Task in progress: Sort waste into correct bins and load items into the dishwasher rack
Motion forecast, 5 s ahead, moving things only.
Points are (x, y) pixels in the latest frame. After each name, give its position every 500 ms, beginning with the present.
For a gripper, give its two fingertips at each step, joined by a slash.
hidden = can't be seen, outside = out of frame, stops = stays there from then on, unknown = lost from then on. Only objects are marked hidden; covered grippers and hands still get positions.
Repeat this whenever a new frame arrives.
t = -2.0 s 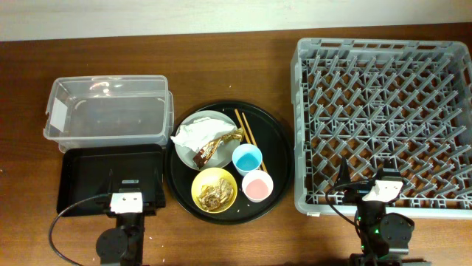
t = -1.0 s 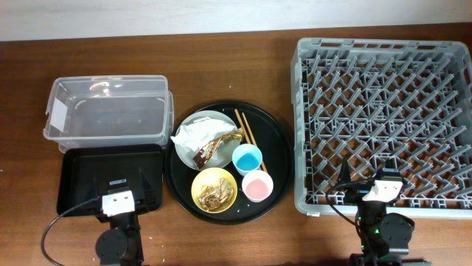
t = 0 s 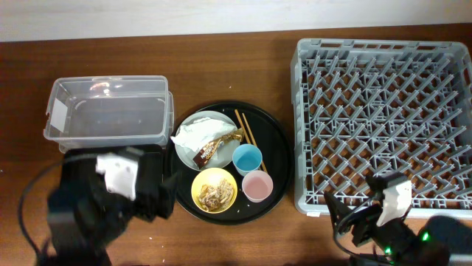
pink cup: (257, 185) (257, 186) (257, 187) (262, 196) (260, 184) (263, 180) (293, 174) (362, 163) (364, 157) hidden hidden
blue cup: (247, 160) (247, 160) hidden (247, 160) (247, 160) (247, 160) (247, 160) (247, 160) (247, 160) (247, 160) (227, 144)
robot's left gripper: (139, 161)/(179, 175) (220, 171)/(246, 181) (242, 192)/(257, 195) (249, 195)/(249, 195) (245, 174)/(245, 174) (253, 173)/(253, 173) (256, 162)/(256, 162) (216, 150)/(243, 160) (210, 152)/(239, 162) (228, 158)/(241, 161) (208, 148)/(208, 148)
robot's right gripper: (325, 193)/(364, 178) (338, 176)/(374, 181) (339, 182)/(375, 191) (339, 184)/(375, 192) (305, 217)/(317, 174) (277, 207)/(270, 165) (261, 191)/(259, 163) (369, 156)/(391, 166) (357, 142)/(386, 155) (321, 160)/(361, 166) (264, 166)/(280, 140)

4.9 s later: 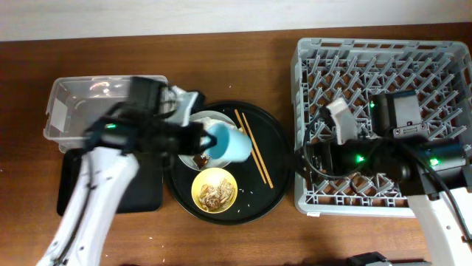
blue cup: (229, 143) (219, 148) hidden hidden (413, 165) (409, 170) (402, 151) (394, 129) stops
yellow bowl: (214, 190) (214, 190) (214, 190) (214, 190) (214, 190) (214, 190) (214, 190) (214, 190) (212, 189) (207, 185) (174, 177)
food scraps: (215, 195) (215, 195) (215, 195) (215, 195) (215, 195) (215, 195) (215, 195) (215, 195) (214, 194) (209, 191) (172, 183)
grey plate: (207, 140) (207, 140) (207, 140) (207, 140) (207, 140) (207, 140) (207, 140) (207, 140) (209, 139) (214, 135) (218, 133)
large white napkin: (201, 133) (201, 133) (201, 133) (201, 133) (201, 133) (201, 133) (201, 133) (201, 133) (203, 131) (207, 127) (210, 125)
brown and gold wrapper: (217, 146) (217, 146) (217, 146) (217, 146) (217, 146) (217, 146) (217, 146) (217, 146) (219, 145) (223, 141) (226, 138)
robot's left gripper: (215, 143)/(215, 143) (210, 146)/(210, 146) (206, 149)/(212, 150) (201, 152)/(212, 154) (200, 153)/(211, 155) (199, 154)/(211, 155) (197, 155)/(211, 157) (197, 155)/(211, 156) (208, 173)/(233, 178) (233, 183)/(238, 184) (193, 167)/(193, 167)
robot's right gripper: (283, 161)/(310, 149) (224, 176)/(234, 146) (276, 149)/(289, 136) (416, 148)/(435, 162) (409, 142)/(433, 160) (414, 140)/(430, 153) (405, 189)/(405, 190) (413, 139)/(419, 144) (351, 164)/(380, 165) (349, 171)/(377, 173) (350, 172)/(379, 174)

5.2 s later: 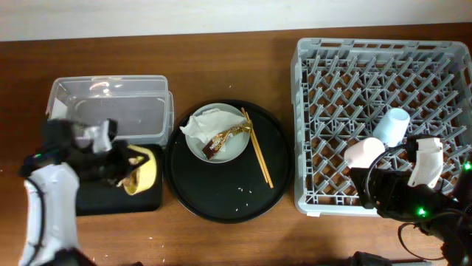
yellow bowl: (139, 170) (123, 161) (134, 163) (164, 172) (196, 181) (229, 191) stops
food scraps: (131, 177) (120, 183) stops
large white napkin: (210, 125) (210, 125) (210, 125) (210, 125) (210, 125) (210, 125) (210, 125) (206, 99) (195, 85) (181, 91) (168, 97)
brown and gold wrapper: (226, 138) (226, 138) (226, 138) (228, 140) (230, 143) (232, 146) (228, 144) (202, 127) (174, 115) (156, 116) (138, 118)
robot's left gripper: (152, 158)/(152, 158) (109, 148)/(109, 148) (126, 154)/(126, 154) (228, 171)/(228, 171) (230, 175)/(256, 183) (235, 134)/(236, 135) (214, 109)/(224, 112) (226, 151)/(226, 151) (142, 100)/(142, 100) (114, 109)/(148, 98) (162, 98)/(167, 97)
robot's right gripper: (351, 172)/(379, 174) (351, 172)/(379, 174) (350, 175)/(378, 177) (349, 177)/(377, 179) (349, 176)/(377, 179) (349, 176)/(377, 179) (349, 178)/(377, 180) stops

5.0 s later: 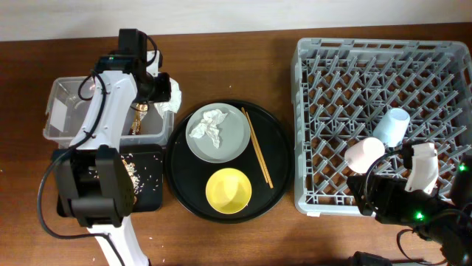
large white napkin: (168, 97) (163, 98) (160, 94) (158, 101) (144, 115) (140, 115) hidden (142, 116) stops
small crumpled white tissue: (209, 126) (209, 126) (209, 126) (209, 126) (209, 126) (209, 126) (209, 126) (209, 126) (203, 132) (133, 108) (128, 109)
robot's left gripper: (158, 97)/(169, 96) (158, 91)/(158, 91) (157, 91)/(157, 91) (154, 90)/(154, 90) (159, 92)/(176, 93) (182, 112)/(182, 112) (172, 112)/(172, 112) (209, 110)/(230, 115) (215, 119)/(215, 119) (123, 97)/(138, 93) (99, 114)/(149, 108)
robot's right gripper: (348, 180)/(376, 184) (347, 180)/(376, 184) (347, 181)/(376, 184) (347, 181)/(376, 185) (347, 181)/(376, 185) (346, 182)/(377, 186) (347, 185)/(379, 189) (348, 185)/(380, 190) (348, 186)/(380, 190) stops

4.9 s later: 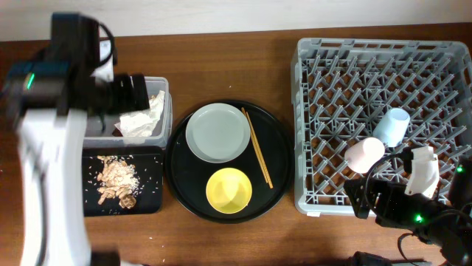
yellow bowl: (229, 191) (229, 191) (229, 191) (229, 191) (229, 191) (229, 192) (231, 195) (244, 183) (310, 108) (363, 86) (341, 111)
robot's left gripper: (100, 106)/(145, 98) (66, 177)/(129, 179) (80, 137)/(132, 132) (115, 169)/(156, 168) (124, 169)/(163, 169) stops
robot's right gripper: (345, 185)/(384, 191) (345, 185)/(384, 191) (345, 185)/(384, 191) (345, 185)/(384, 191) (345, 185)/(384, 191) (318, 193)/(352, 191) (245, 199)/(272, 185) (258, 189)/(258, 188) (357, 98)/(357, 98) (373, 82)/(374, 81) (290, 113)/(311, 99)

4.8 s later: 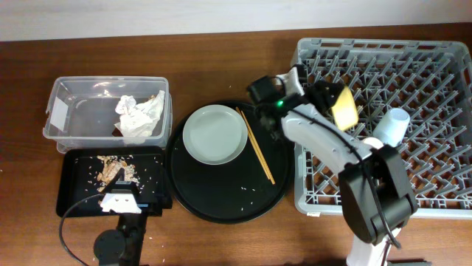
yellow bowl: (343, 109) (338, 114) (334, 118) stops
grey plate: (215, 134) (211, 147) (209, 158) hidden hidden (381, 106) stops
wooden chopstick: (253, 143) (253, 144) (253, 145) (253, 145) (253, 145) (253, 145) (237, 153) (190, 172) (190, 169) (190, 168) (195, 169)
wooden chopstick: (257, 148) (257, 148) (257, 149) (257, 149) (257, 149) (257, 149) (255, 151) (252, 154) (293, 124) (315, 118) (311, 127)
robot's right gripper: (326, 97)/(340, 85) (230, 148)/(253, 147) (242, 159)/(242, 159) (376, 80)/(376, 80) (386, 87)/(411, 89) (261, 148)/(272, 142) (259, 163)/(259, 163) (249, 157)/(256, 152) (273, 136)/(273, 136) (289, 124)/(304, 121) (185, 181)/(200, 174)

